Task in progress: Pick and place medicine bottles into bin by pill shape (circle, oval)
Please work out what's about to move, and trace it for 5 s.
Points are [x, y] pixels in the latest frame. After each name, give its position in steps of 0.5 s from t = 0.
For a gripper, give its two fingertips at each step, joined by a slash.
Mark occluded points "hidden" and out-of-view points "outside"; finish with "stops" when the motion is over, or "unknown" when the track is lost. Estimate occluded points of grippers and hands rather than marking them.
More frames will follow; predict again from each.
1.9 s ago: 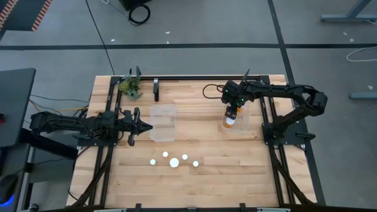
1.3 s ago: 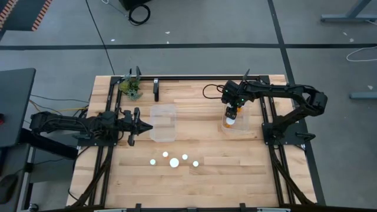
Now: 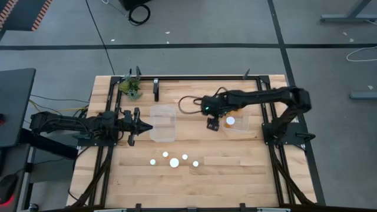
robot's left gripper: [153, 127]/[153, 128] [153, 127]/[153, 128] [153, 127]/[153, 128] [153, 127]/[153, 128] [153, 127]/[153, 128] [153, 127]/[153, 128] [153, 127]/[153, 128] [153, 127]/[153, 128] [153, 126]/[153, 127] [152, 125]/[151, 126] [159, 134]/[159, 135]
robot's right gripper: [209, 121]/[212, 111] [193, 134]/[194, 124] [183, 147]/[183, 136] [177, 158]/[177, 146] [173, 165]/[173, 152] [187, 161]/[184, 150] [191, 167]/[190, 154] [188, 156]/[185, 144] [197, 152]/[195, 139] [205, 151]/[204, 139] [216, 142]/[216, 129]

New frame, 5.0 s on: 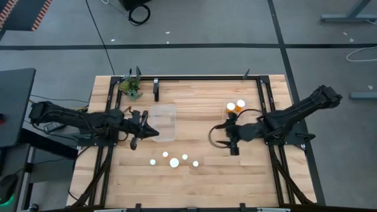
robot's left gripper: [159, 134]/[159, 135] [168, 139]/[167, 142] [169, 144]/[168, 148] [170, 144]/[169, 147] [169, 147]/[168, 151] [167, 154]/[166, 158] [159, 155]/[159, 158] [152, 153]/[153, 156] [145, 157]/[146, 162] [148, 160]/[150, 169] [153, 160]/[155, 169]
robot's right gripper: [216, 142]/[216, 129] [231, 135]/[230, 123] [241, 132]/[239, 120] [246, 130]/[244, 121] [246, 127]/[245, 121] [244, 130]/[243, 125] [240, 133]/[239, 129] stops

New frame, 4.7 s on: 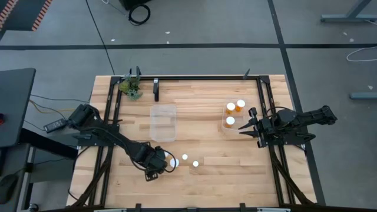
robot's left gripper: [151, 160]/[153, 169] [153, 160]/[156, 168] [154, 160]/[155, 166] [153, 161]/[155, 165] [152, 158]/[153, 163] [157, 147]/[158, 152] [164, 134]/[165, 139] [168, 121]/[169, 125] [169, 111]/[169, 115] [161, 117]/[161, 121] [160, 117]/[161, 122]

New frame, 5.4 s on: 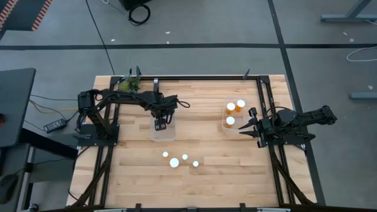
robot's left gripper: [161, 114]/[162, 122] [171, 115]/[171, 124] [174, 132]/[174, 142] [169, 146]/[170, 156] [167, 151]/[167, 160] [168, 150]/[168, 159] [167, 152]/[166, 161] [167, 154]/[167, 159] [166, 152]/[165, 157] [174, 145]/[174, 149] [176, 132]/[176, 136]

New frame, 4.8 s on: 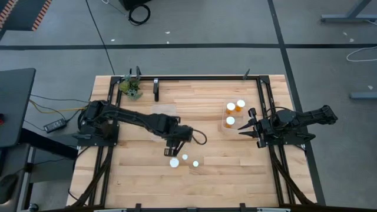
robot's left gripper: [178, 137]/[177, 142] [172, 127]/[172, 132] [169, 119]/[169, 123] [168, 115]/[169, 119] [168, 113]/[169, 120] [168, 111]/[169, 118] [177, 112]/[178, 119] [185, 132]/[186, 139] [189, 152]/[190, 160] [190, 154]/[189, 165] [188, 155]/[187, 164]

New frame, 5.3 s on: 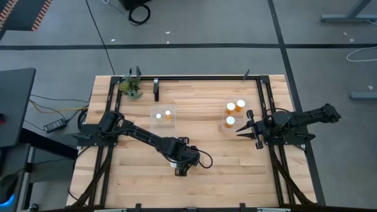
robot's left gripper: [188, 156]/[187, 162] [187, 154]/[187, 159] [187, 140]/[187, 144] [182, 126]/[183, 131] [171, 122]/[171, 126] [171, 125]/[172, 130] [172, 126]/[173, 130] [171, 125]/[174, 131] [170, 125]/[172, 132] [179, 124]/[181, 132] [191, 144]/[191, 152]

